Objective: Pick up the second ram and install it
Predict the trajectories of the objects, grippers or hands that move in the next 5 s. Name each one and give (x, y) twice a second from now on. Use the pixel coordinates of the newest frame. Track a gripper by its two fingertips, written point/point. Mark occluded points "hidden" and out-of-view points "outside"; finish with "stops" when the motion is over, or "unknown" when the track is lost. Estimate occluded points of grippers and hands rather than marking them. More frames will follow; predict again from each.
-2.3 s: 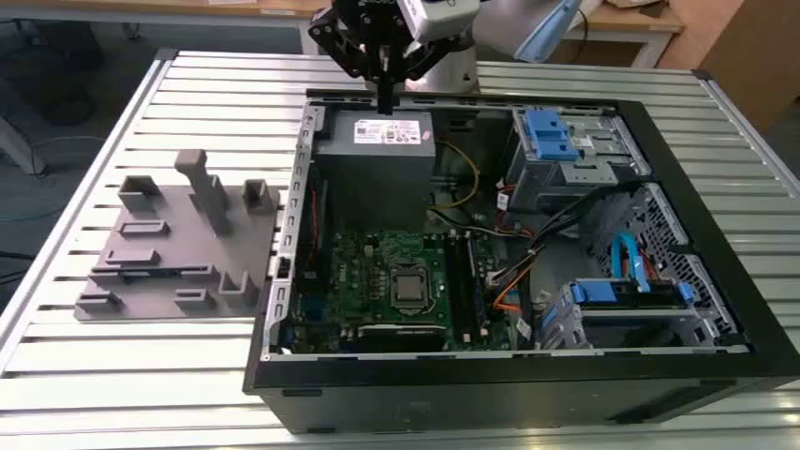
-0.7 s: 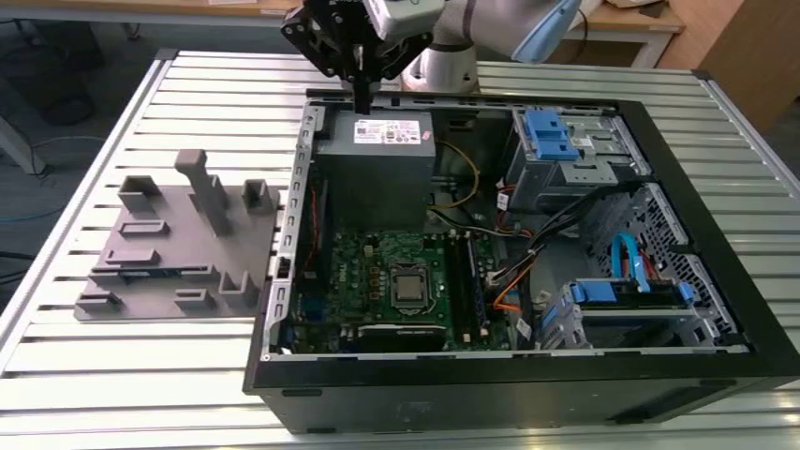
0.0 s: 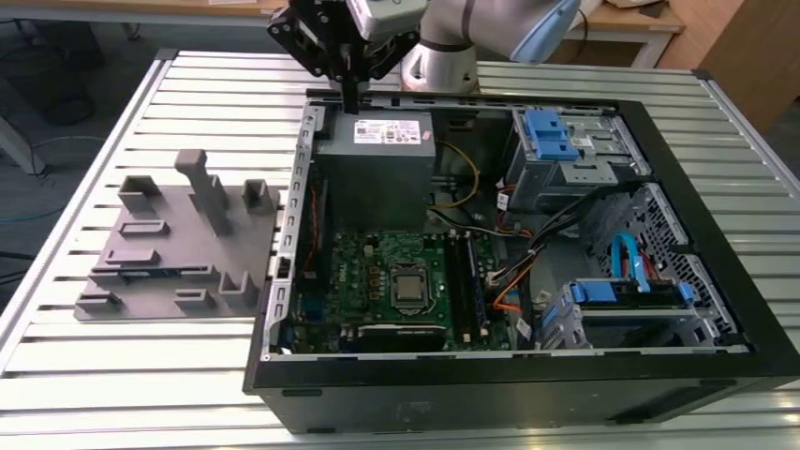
gripper: (353, 110)/(353, 110) (344, 110)/(343, 110) (332, 109)/(332, 109) (324, 109)/(324, 109) (315, 109)/(315, 109) (304, 109)/(303, 109) (293, 109)/(293, 109) (282, 108)/(282, 108) (272, 108)/(271, 108) (262, 108)/(262, 108) (250, 108)/(250, 108)

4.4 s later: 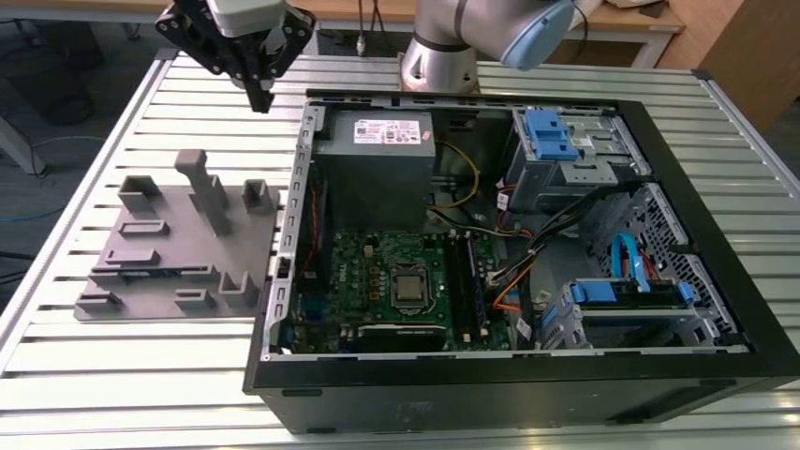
gripper: (264, 108)/(264, 108) (253, 108)/(252, 108) (242, 108)/(241, 108) (229, 110)/(228, 110) (213, 114)/(213, 114) (201, 121)/(201, 121) (187, 127)/(187, 127) (172, 131)/(171, 131) (159, 135)/(158, 135) (147, 139)/(146, 138) (135, 142)/(134, 142)

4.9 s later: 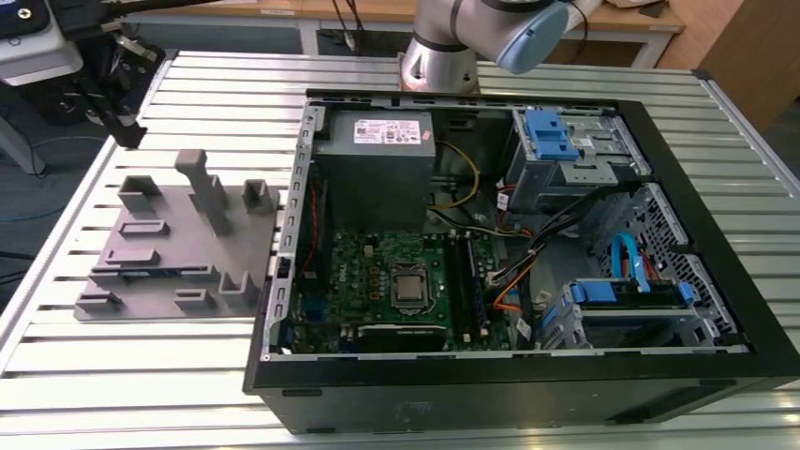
gripper: (137, 141)/(136, 141) (127, 145)/(127, 145) (117, 151)/(116, 151) (112, 161)/(112, 161) (110, 173)/(110, 173) (111, 184)/(110, 184) (114, 190)/(114, 190) (116, 194)/(116, 193) (119, 197)/(118, 197) (122, 201)/(121, 201) (125, 206)/(125, 206)

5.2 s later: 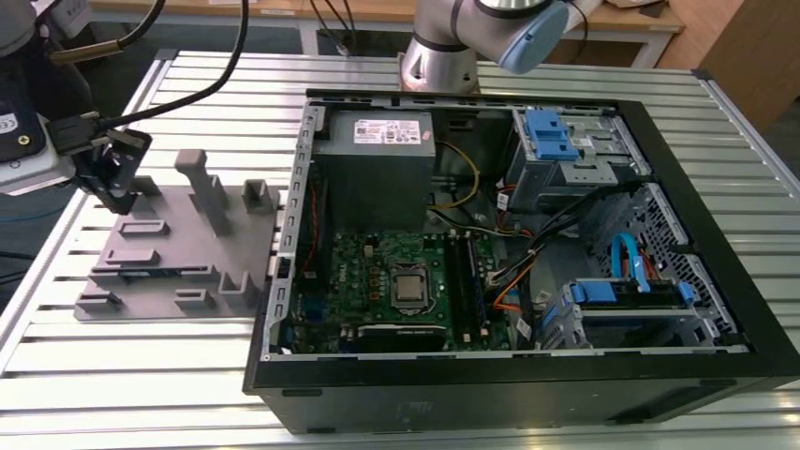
gripper: (126, 207)/(126, 207) (129, 211)/(128, 211) (133, 216)/(132, 216) (135, 220)/(135, 220) (138, 224)/(137, 224) (140, 226)/(139, 226) (142, 229)/(142, 229) (144, 232)/(144, 232) (146, 235)/(145, 235) (148, 237)/(147, 237) (150, 240)/(149, 240)

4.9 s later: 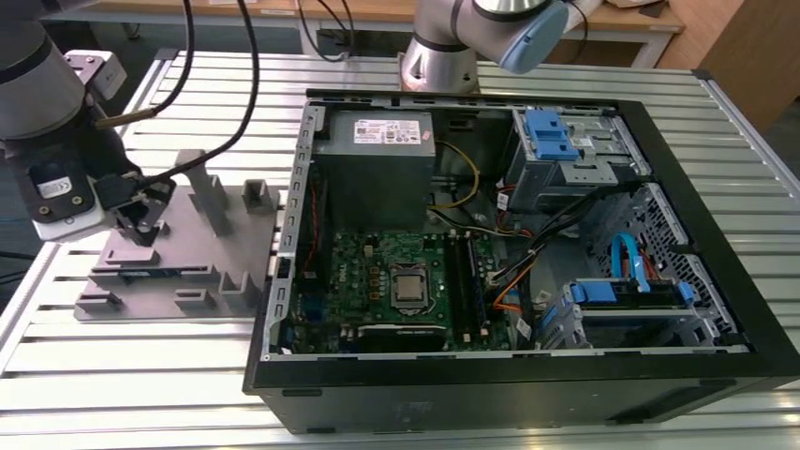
gripper: (149, 240)/(149, 240) (151, 242)/(151, 242) (153, 245)/(152, 245) (155, 247)/(154, 247) (157, 250)/(156, 250) (160, 254)/(159, 254) (162, 257)/(161, 257) (163, 257)/(163, 257) (157, 257)/(157, 257) stops

